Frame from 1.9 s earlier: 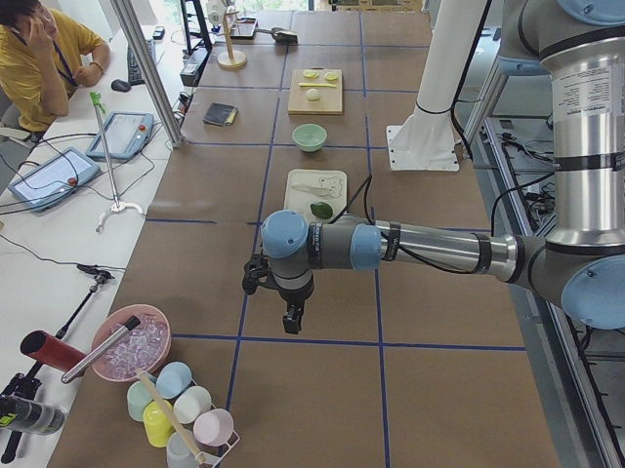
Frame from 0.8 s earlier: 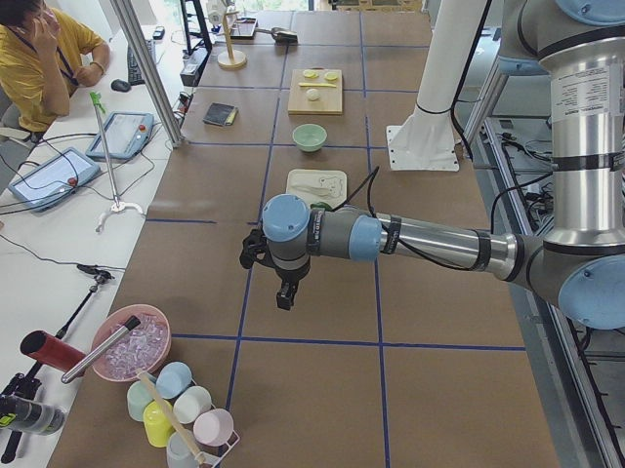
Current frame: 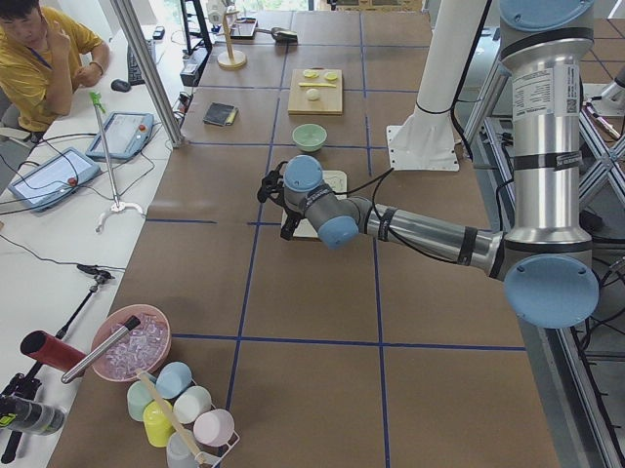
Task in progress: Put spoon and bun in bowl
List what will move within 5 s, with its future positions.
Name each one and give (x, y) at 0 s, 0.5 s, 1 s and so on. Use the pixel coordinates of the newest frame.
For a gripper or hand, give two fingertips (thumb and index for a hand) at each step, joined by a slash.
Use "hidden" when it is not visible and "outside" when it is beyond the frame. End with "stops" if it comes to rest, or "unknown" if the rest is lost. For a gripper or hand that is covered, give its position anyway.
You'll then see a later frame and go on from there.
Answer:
white spoon: hidden hidden hidden (314, 189) (314, 189) (315, 189) (315, 185) (310, 166) (305, 148) (301, 131) hidden
human hand on the left: (50, 29)/(53, 23) (54, 30)/(60, 25) (59, 31)/(67, 27) (63, 31)/(75, 28) (54, 30)/(60, 25) (52, 29)/(55, 24) (50, 29)/(53, 23) (48, 26)/(51, 18) (46, 23)/(50, 14) stops
robot's left gripper: (289, 234)/(303, 210) (296, 201)/(305, 179) (301, 187)/(309, 170) (300, 192)/(309, 179) (300, 194)/(307, 183) (303, 192)/(307, 185) (305, 185)/(307, 182) (303, 155)/(305, 152) (298, 134)/(299, 130) (299, 133)/(299, 130) (299, 138)/(301, 125)

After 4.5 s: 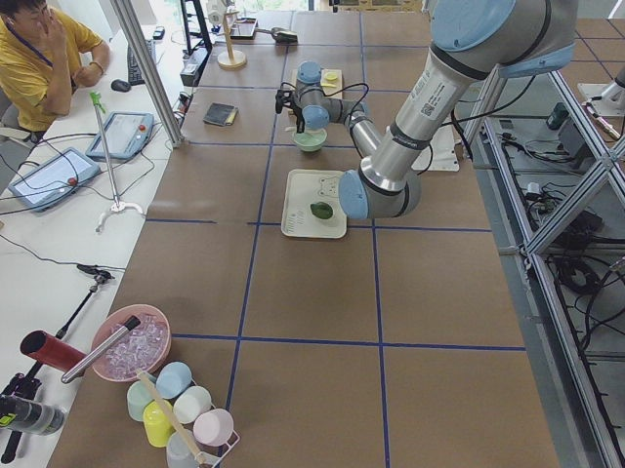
round white bun: hidden hidden hidden hidden hidden (312, 95) (312, 93) (312, 91) (311, 96) (309, 108) (308, 120)
human hand on the left: (44, 20)/(48, 10) (43, 22)/(47, 12) (42, 24)/(46, 14) (43, 25)/(46, 15) (44, 24)/(47, 14) (45, 23)/(48, 13) (46, 26)/(49, 17) (47, 30)/(49, 22) (41, 32)/(43, 24) (31, 31)/(36, 23) (30, 29)/(37, 20)
robot's left gripper: (299, 133)/(299, 130) (299, 137)/(301, 125) (298, 153)/(303, 138) (273, 183)/(281, 168) (264, 213)/(277, 193) (266, 216)/(279, 195) stops
robot's right gripper: (338, 15)/(334, 9) (337, 17)/(335, 12) (329, 31)/(328, 27) (319, 70)/(320, 62) (318, 97)/(318, 88) (314, 103)/(314, 93) (313, 101)/(313, 94) (312, 98)/(313, 96) (312, 95)/(312, 94) (309, 118)/(309, 117) (310, 128)/(311, 127)

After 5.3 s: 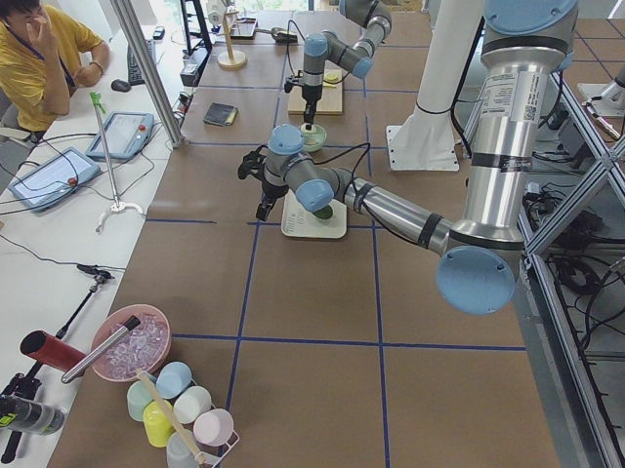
round white bun: (308, 127) (311, 131) (315, 136) stops
human hand on the left: (29, 27)/(37, 18) (30, 27)/(38, 18) (31, 27)/(39, 18) (31, 28)/(37, 19) (30, 30)/(32, 23) (36, 33)/(39, 27) (49, 38)/(56, 31) stops
robot's left gripper: (263, 219)/(277, 198) (263, 218)/(277, 197) (263, 220)/(278, 201) (255, 250)/(276, 232) (244, 292)/(269, 270) (256, 314)/(277, 286) (261, 318)/(281, 289) (269, 323)/(288, 294) (264, 322)/(285, 293) (284, 343)/(298, 310) (297, 332)/(305, 298)
robot's right gripper: (309, 131)/(310, 127) (306, 131)/(311, 121) (310, 105)/(314, 96) (317, 65)/(317, 56) (321, 31)/(319, 23) (328, 14)/(324, 7) (329, 13)/(326, 6) (328, 13)/(325, 6) stops

